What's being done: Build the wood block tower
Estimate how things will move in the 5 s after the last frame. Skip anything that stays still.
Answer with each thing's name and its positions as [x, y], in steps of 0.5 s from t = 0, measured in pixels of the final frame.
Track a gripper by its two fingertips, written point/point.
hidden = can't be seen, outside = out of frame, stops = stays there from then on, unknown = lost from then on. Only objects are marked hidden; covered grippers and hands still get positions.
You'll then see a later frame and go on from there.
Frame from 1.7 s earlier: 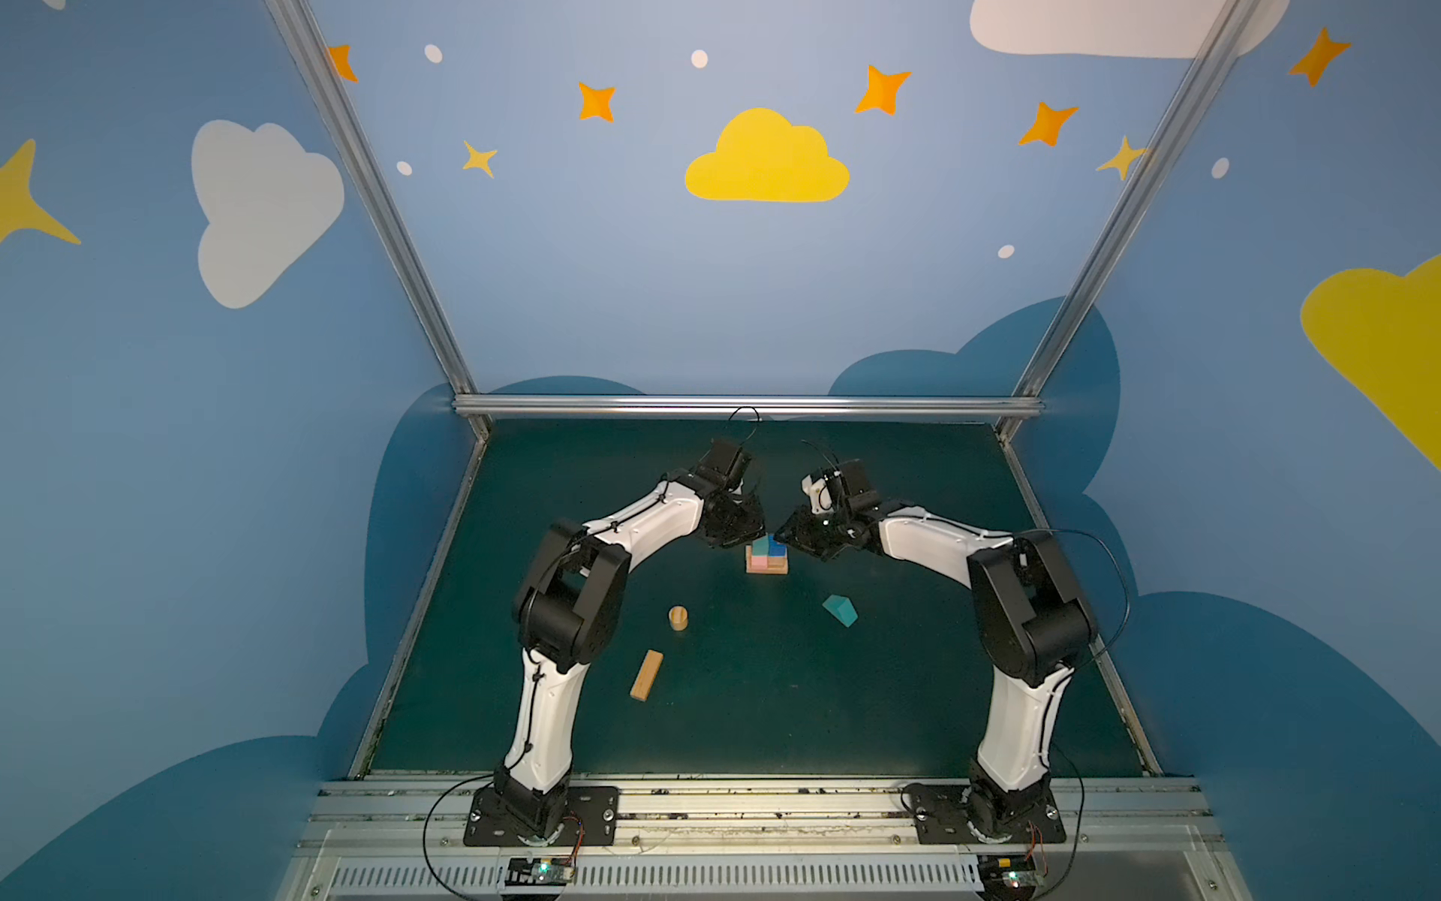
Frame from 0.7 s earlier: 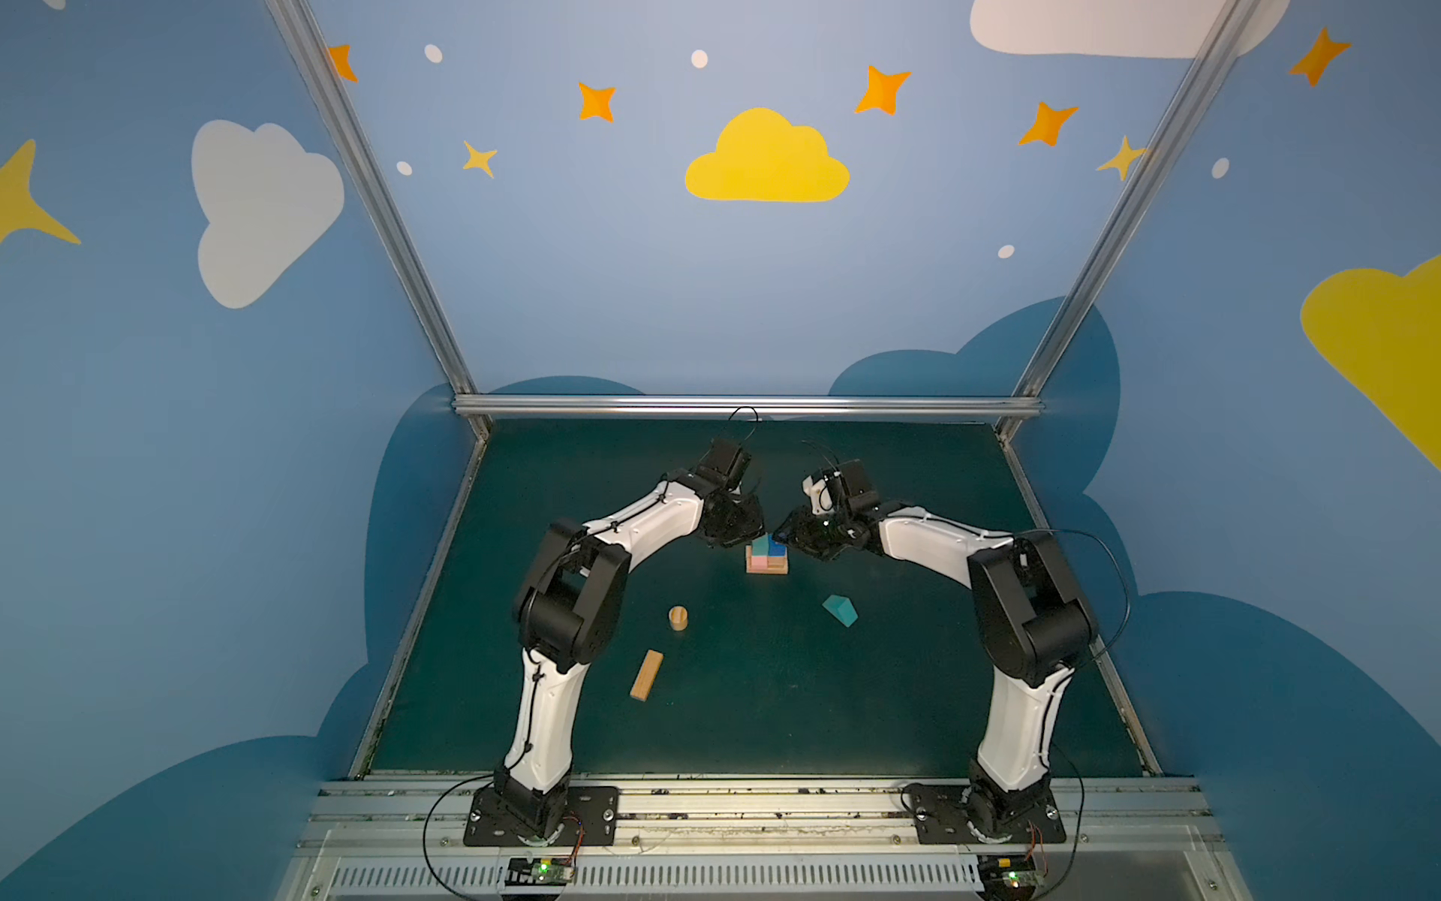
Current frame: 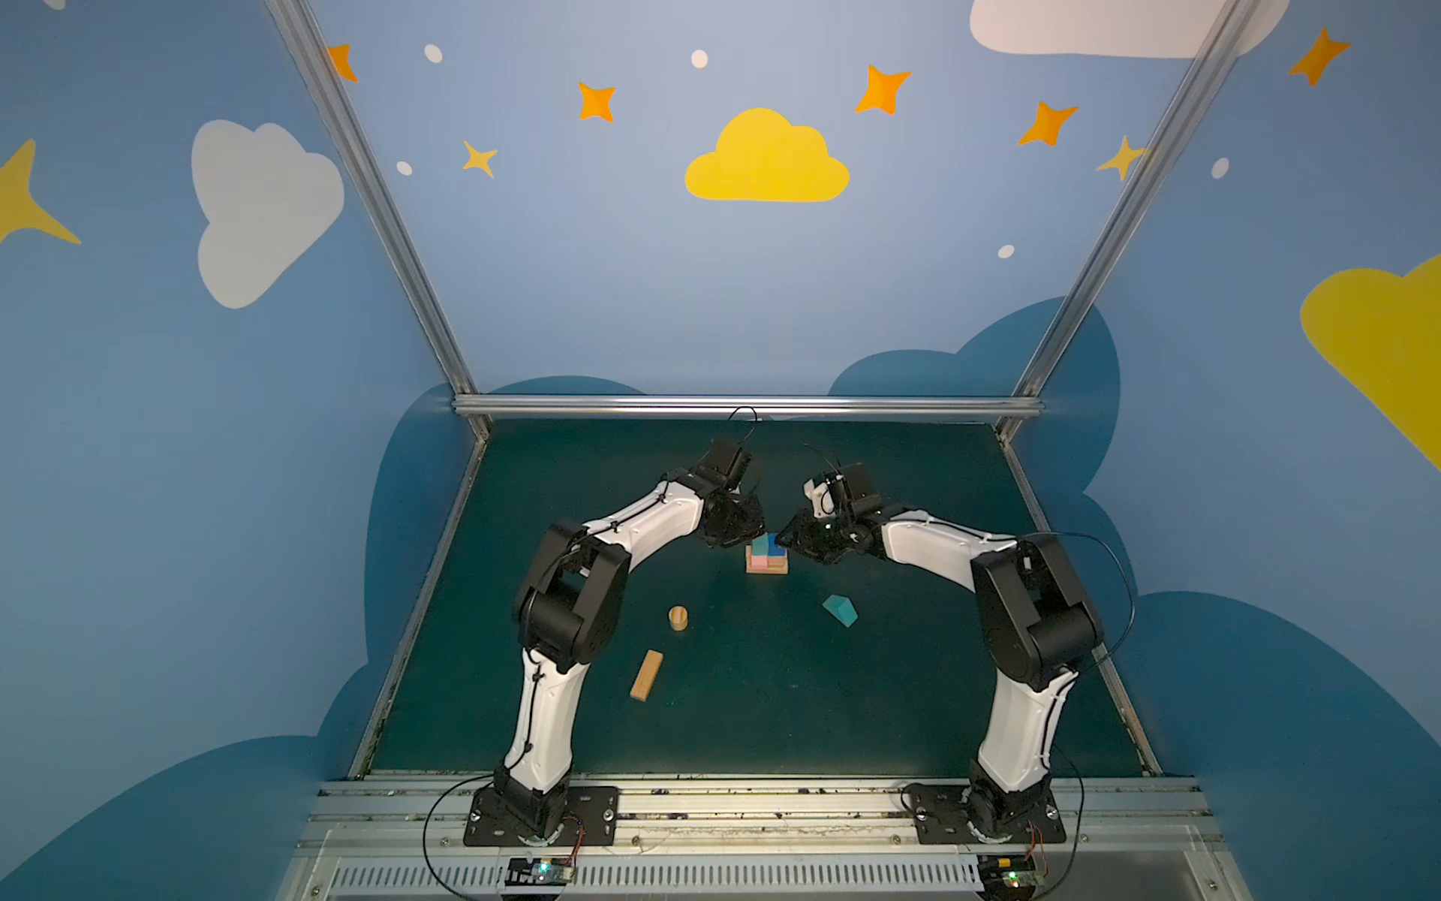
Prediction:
robot's left gripper: [751, 534]/[763, 531] [751, 534]/[763, 530] [751, 534]/[763, 530] [751, 534]/[763, 530] [749, 534]/[765, 530] [741, 531]/[765, 525] [688, 531]/[716, 521] [634, 665]/[661, 640] [629, 690]/[651, 656] [639, 693]/[660, 654] [648, 698]/[672, 655]
robot's right gripper: [776, 540]/[786, 545] [776, 541]/[786, 545] [777, 542]/[786, 546] [775, 543]/[784, 547] [775, 544]/[787, 550] [783, 528]/[803, 537] [805, 475]/[827, 483] stops

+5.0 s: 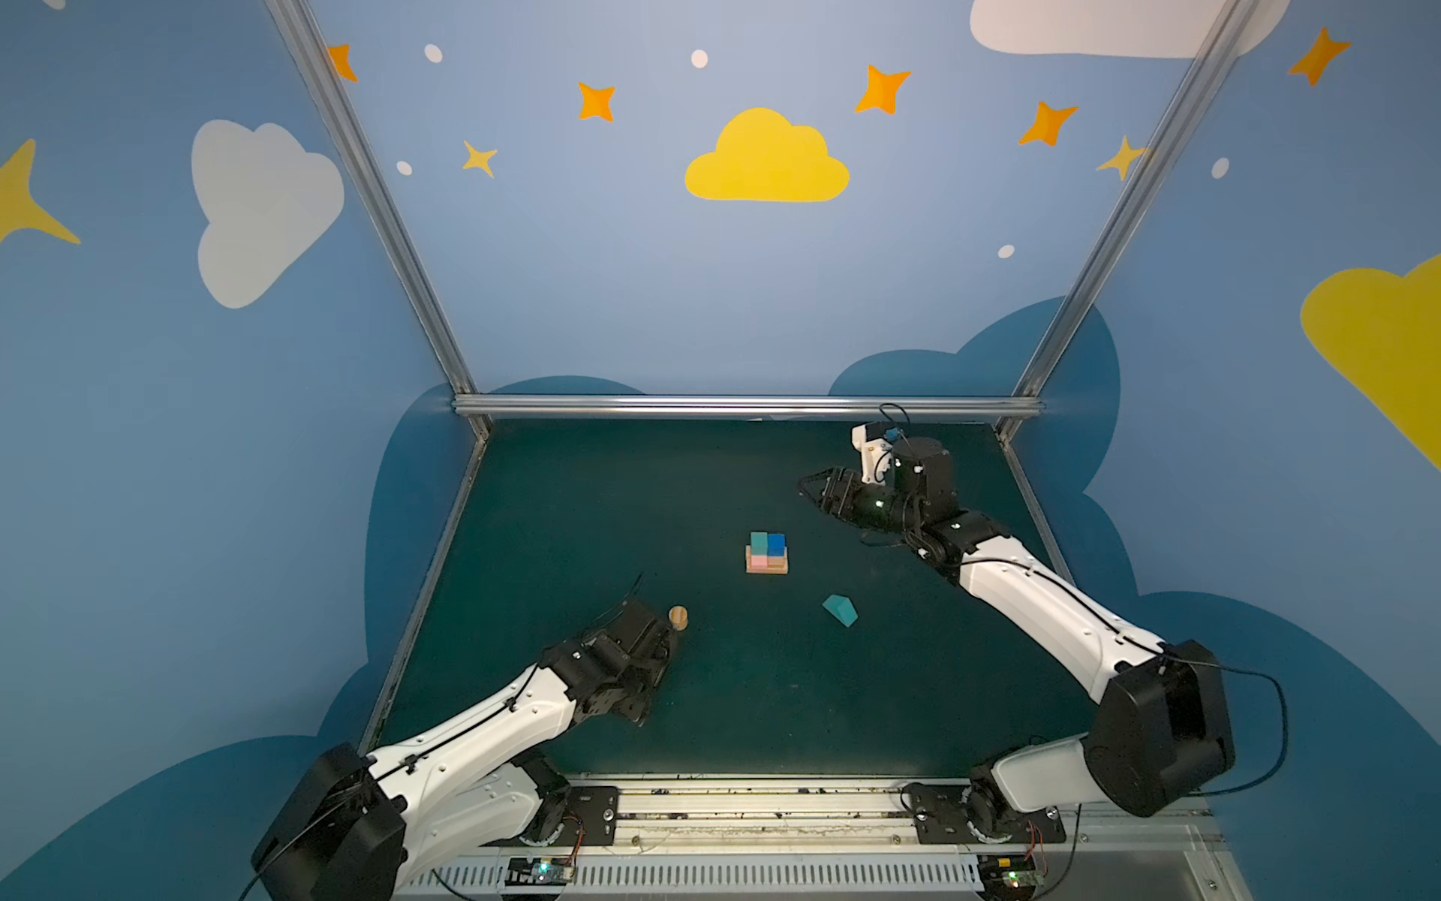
robot's left gripper: [648, 698]/[672, 655] [642, 703]/[667, 660] [626, 693]/[653, 651] [638, 698]/[666, 656] [648, 697]/[676, 655] [640, 691]/[668, 650] [635, 685]/[666, 646] [637, 683]/[670, 648] [637, 683]/[672, 649] [637, 682]/[671, 651] [626, 673]/[663, 648]

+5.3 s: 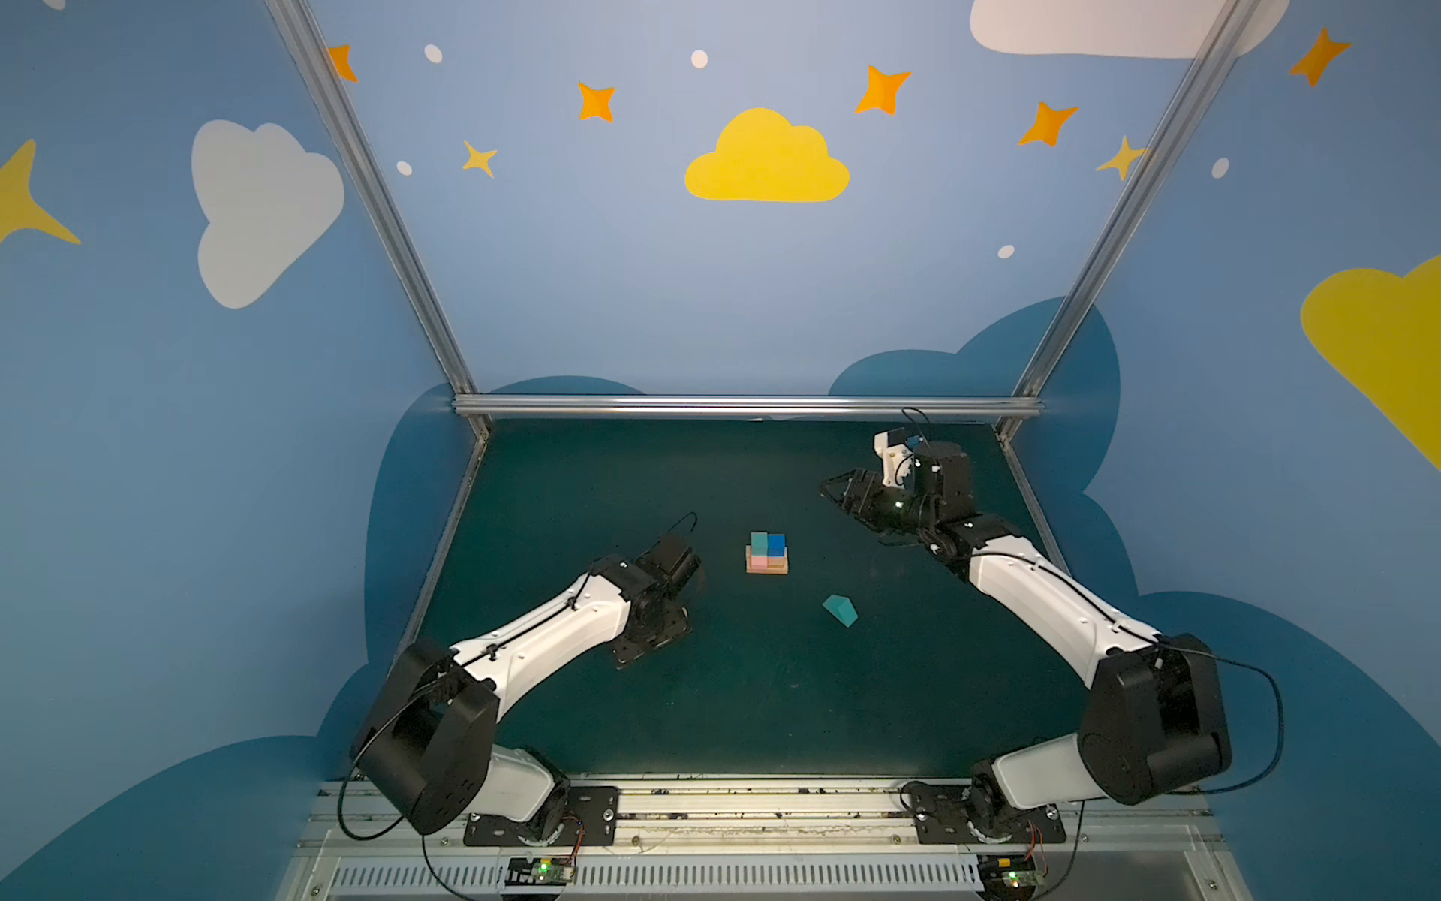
robot's left gripper: [633, 651]/[674, 634] [672, 568]/[715, 565] [719, 526]/[759, 530] [748, 526]/[785, 534] stops
robot's right gripper: [822, 485]/[839, 496] [824, 485]/[841, 496] [855, 490]/[872, 503] [867, 494]/[884, 507] stops

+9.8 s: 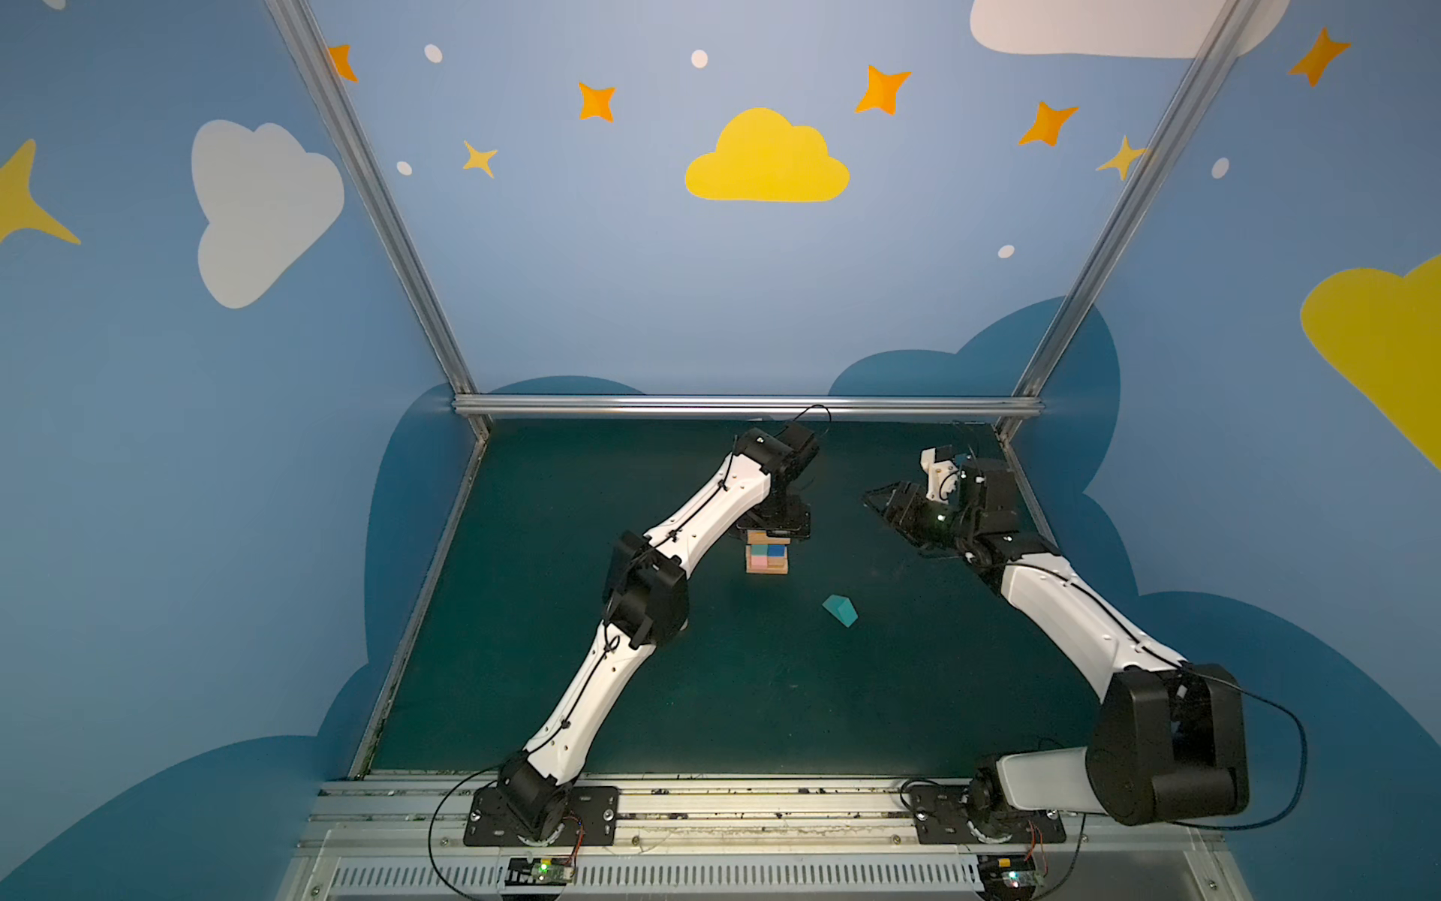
robot's left gripper: [749, 535]/[797, 540] [747, 534]/[797, 540] [744, 532]/[795, 538] [737, 485]/[794, 489] [680, 506]/[740, 514] [637, 552]/[698, 553] [637, 614]/[694, 609] [647, 626]/[699, 613] [656, 627]/[693, 615] [666, 624]/[694, 616] [669, 623]/[691, 617]

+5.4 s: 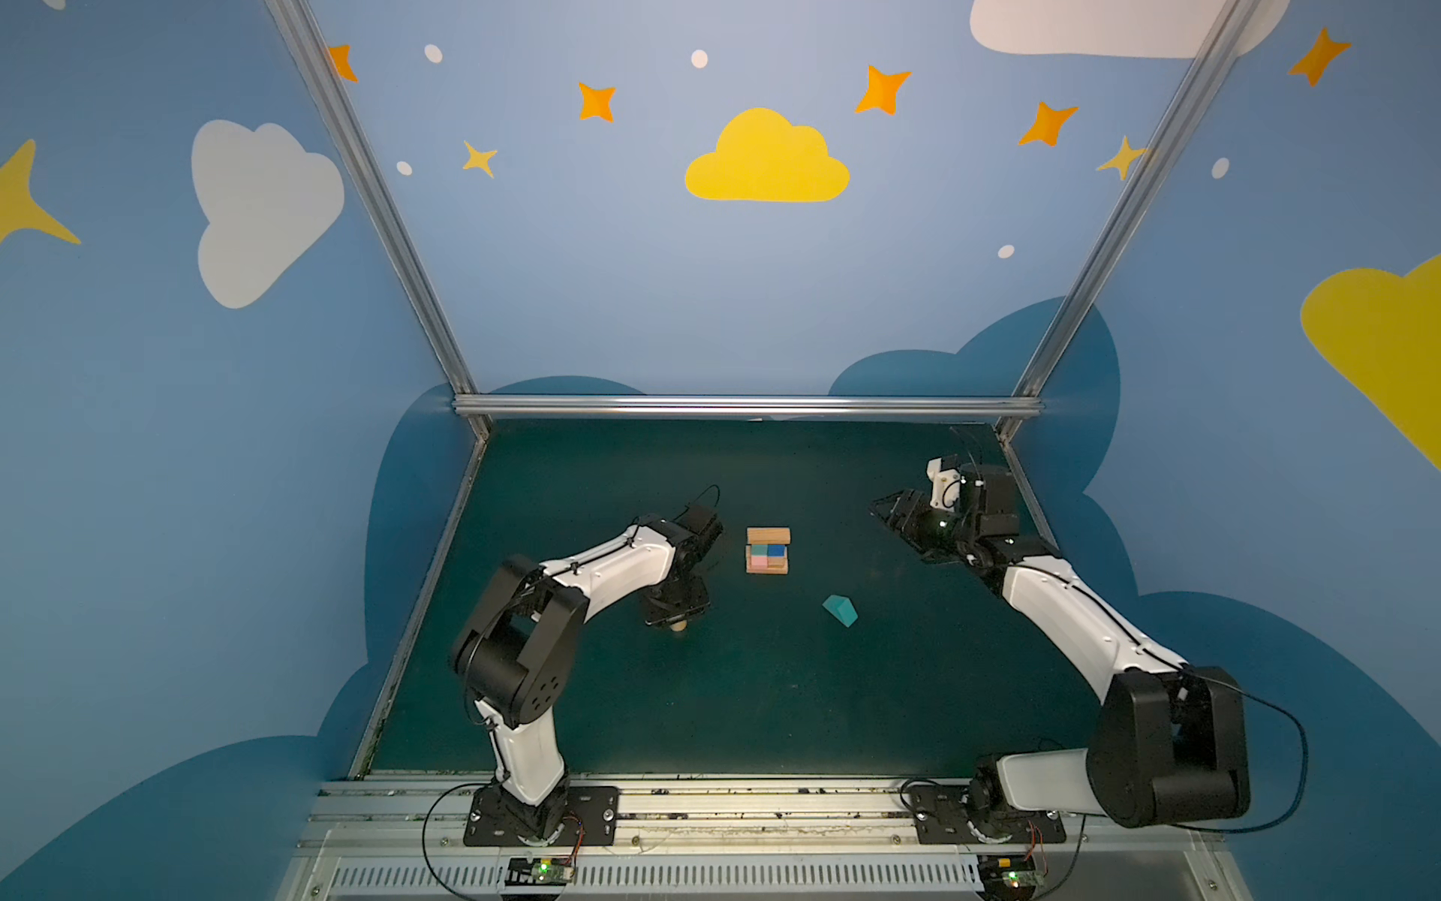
small wooden cylinder: [678, 617] [679, 614] [688, 581] [716, 532] [757, 509] [770, 520] stops
robot's left gripper: [670, 624]/[688, 619] [672, 623]/[686, 620] [679, 587]/[694, 585] [708, 522]/[722, 523] [751, 507]/[764, 510] [766, 521]/[779, 525] stops

